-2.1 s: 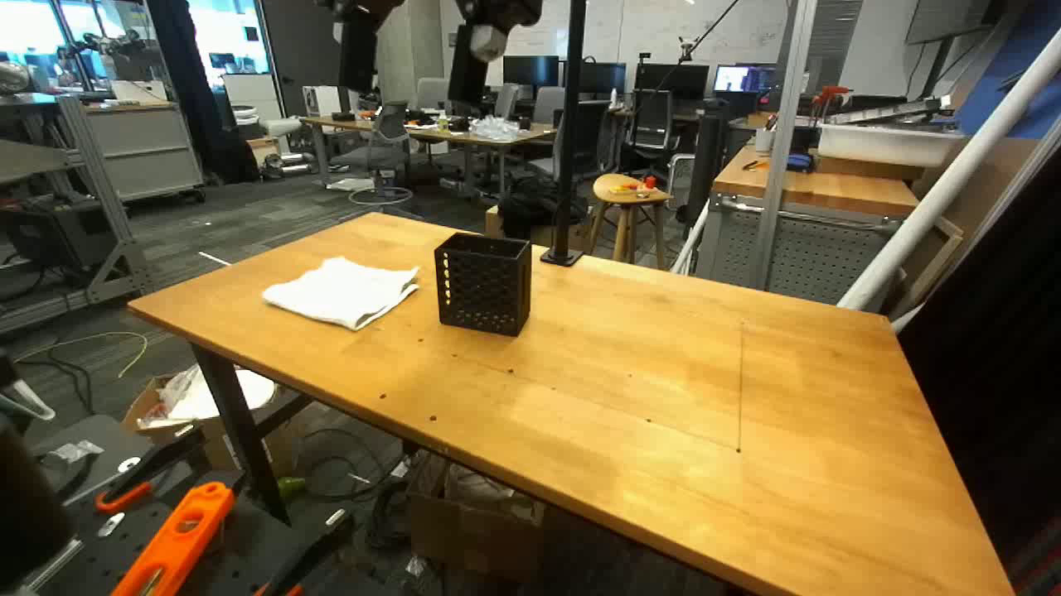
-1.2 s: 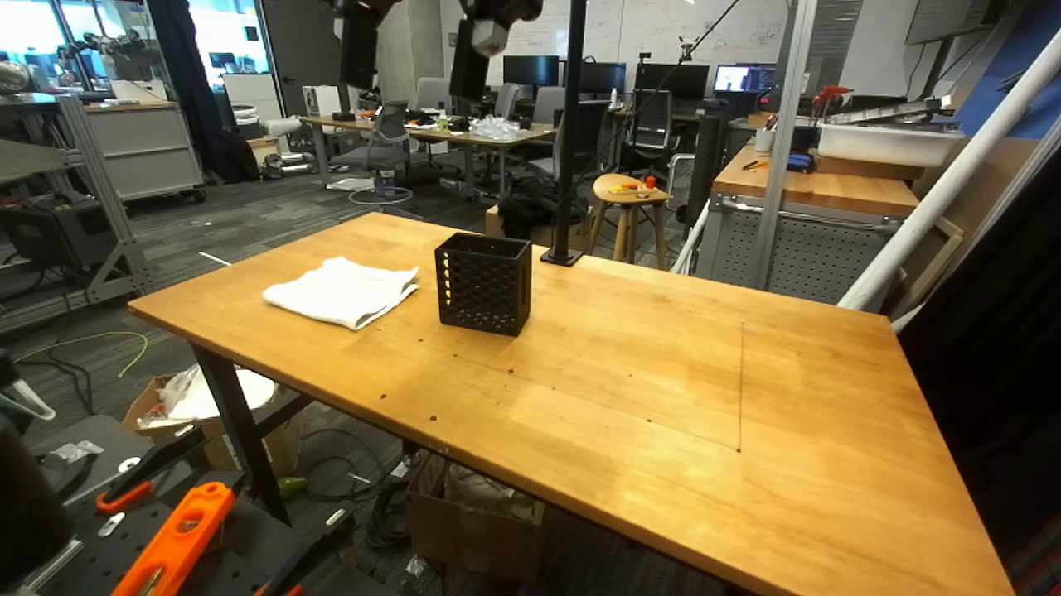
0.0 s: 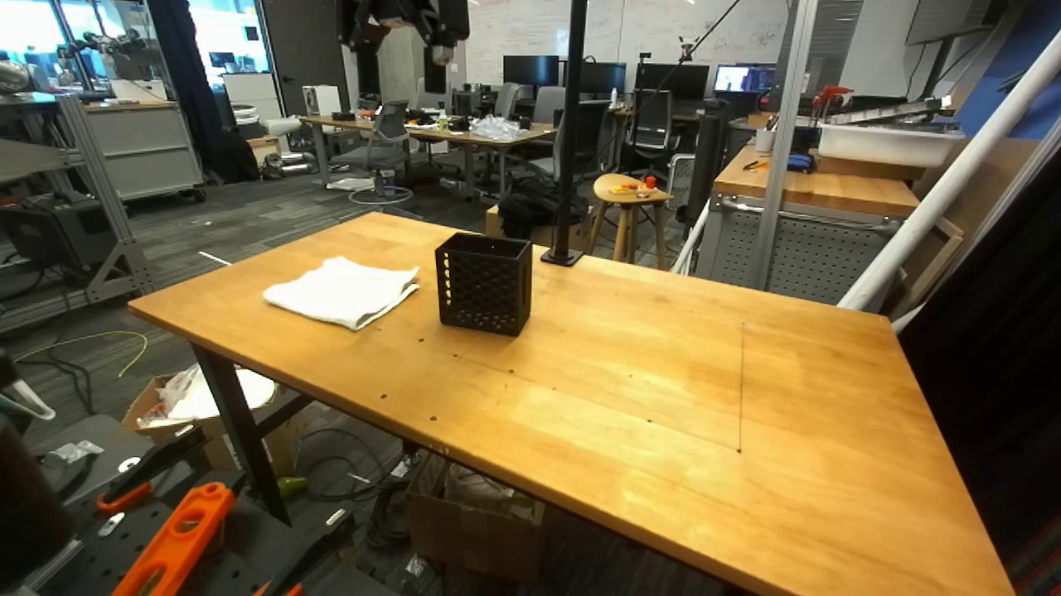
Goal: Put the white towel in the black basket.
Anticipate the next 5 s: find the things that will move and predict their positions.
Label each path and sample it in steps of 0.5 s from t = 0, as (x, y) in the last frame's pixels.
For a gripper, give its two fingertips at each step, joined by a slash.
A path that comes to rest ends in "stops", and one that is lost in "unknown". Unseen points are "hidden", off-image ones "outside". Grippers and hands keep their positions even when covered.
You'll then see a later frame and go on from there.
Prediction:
gripper: (438, 92)/(376, 94) (425, 87)/(370, 90) (379, 81)/(337, 83) (346, 91)/(308, 92) (336, 103)/(298, 99) (342, 148)/(303, 143) (347, 193)/(305, 188) (356, 228)/(313, 222) (367, 267)/(325, 260) (374, 292)/(333, 285) (366, 289)/(336, 283)

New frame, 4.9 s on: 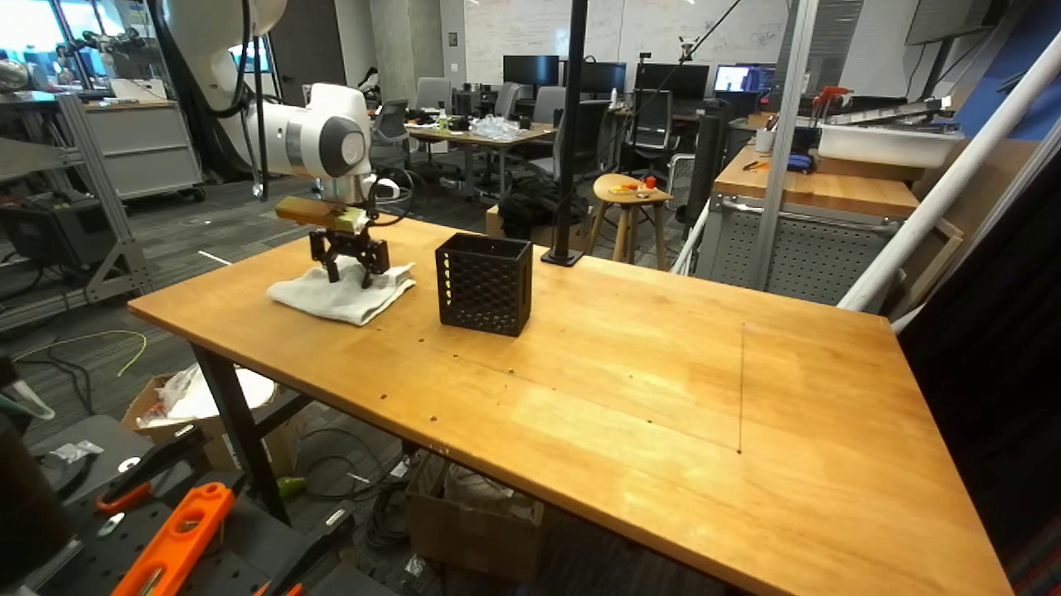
white towel: (342, 291) (334, 286) (335, 275) (351, 256) (394, 220) (445, 190) (464, 179) (487, 199) (500, 229) (487, 241) (478, 247)
gripper: (368, 289)/(336, 283) (342, 276)/(334, 274) (341, 255)/(336, 254) (355, 233)/(350, 231) (402, 194)/(397, 193) (455, 161)/(450, 160) (471, 149)/(466, 149) (500, 170)/(495, 170) (506, 205)/(501, 204) (481, 217)/(476, 216) (470, 228)/(465, 226)

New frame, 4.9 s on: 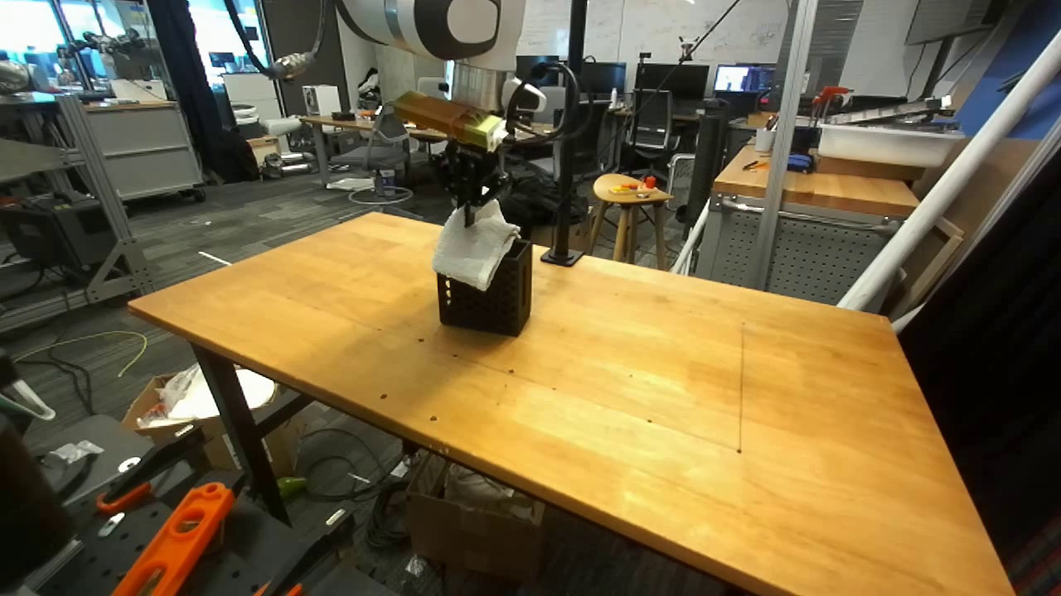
white towel: (476, 247) (489, 252) (484, 253) (484, 254) (484, 257) (484, 261) (487, 262) (490, 263) (479, 259) stops
black perforated basket: (484, 283) (484, 283) (484, 283) (482, 283) (482, 284) (480, 286) (480, 287) (481, 288) (471, 284) stops
gripper: (469, 226)/(464, 224) (483, 233)/(478, 232) (470, 240)/(464, 239) (471, 248)/(465, 247) (468, 263)/(462, 262) (460, 273)/(455, 272) (480, 278)/(449, 269) (489, 277)/(457, 267) (466, 269)/(458, 266) stops

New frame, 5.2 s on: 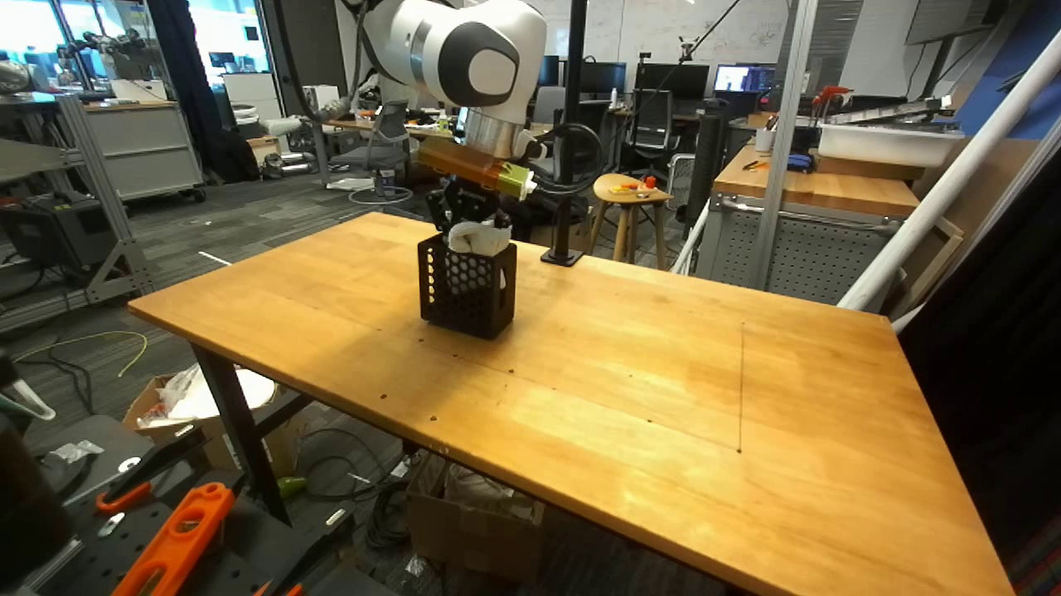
white towel: (476, 258) (479, 258) (481, 258) (479, 256) (476, 254) (476, 253) (476, 253) (476, 253) (472, 257) (453, 262) (448, 262)
gripper: (462, 265)/(452, 261) (471, 265)/(445, 256) (479, 262)/(441, 248) (465, 246)/(451, 242) (455, 230)/(447, 227) (453, 206)/(453, 206) (476, 199)/(475, 199) (483, 222)/(482, 222) (489, 258)/(488, 258) (456, 278)/(456, 278) (445, 279)/(444, 279)

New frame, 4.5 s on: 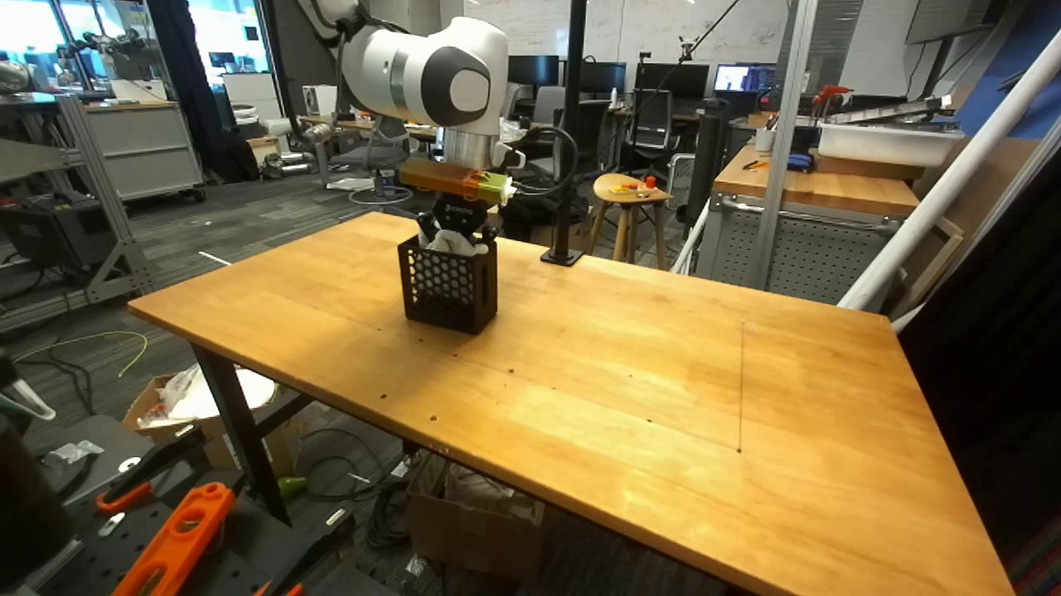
gripper: (454, 278)/(453, 278) (445, 279)/(444, 279) (446, 280)/(445, 279) (456, 283)/(455, 283) (450, 272)/(449, 272) (453, 249)/(452, 249) (451, 221)/(450, 221) (444, 213)/(443, 212) (450, 222)/(423, 219) (455, 232)/(408, 227) (456, 242)/(425, 238)

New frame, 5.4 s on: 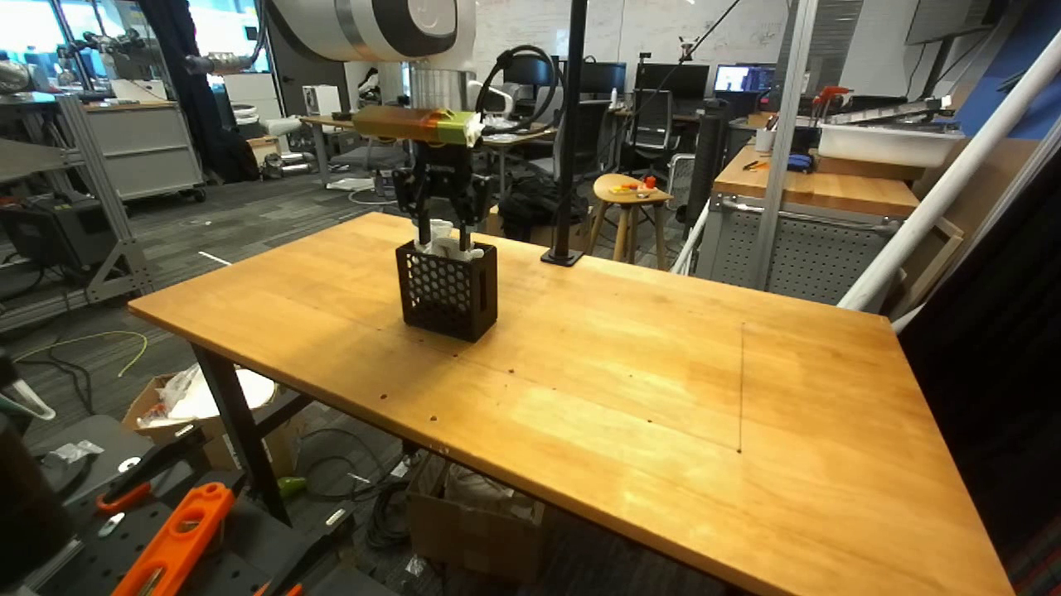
white towel: (446, 263) (443, 265) (439, 263) (428, 266) (423, 277) (421, 285) (420, 282) (419, 277) stops
black perforated basket: (448, 288) (448, 288) (443, 287) (431, 283) (424, 281) stops
gripper: (465, 249)/(428, 244) (451, 253)/(442, 252) (443, 249)/(439, 248) (434, 253)/(430, 252) (431, 272)/(427, 272) (434, 285)/(418, 282) (446, 276)/(417, 272) (431, 260)/(430, 260) (429, 245)/(428, 245) (439, 230)/(411, 229) (422, 211)/(420, 211)

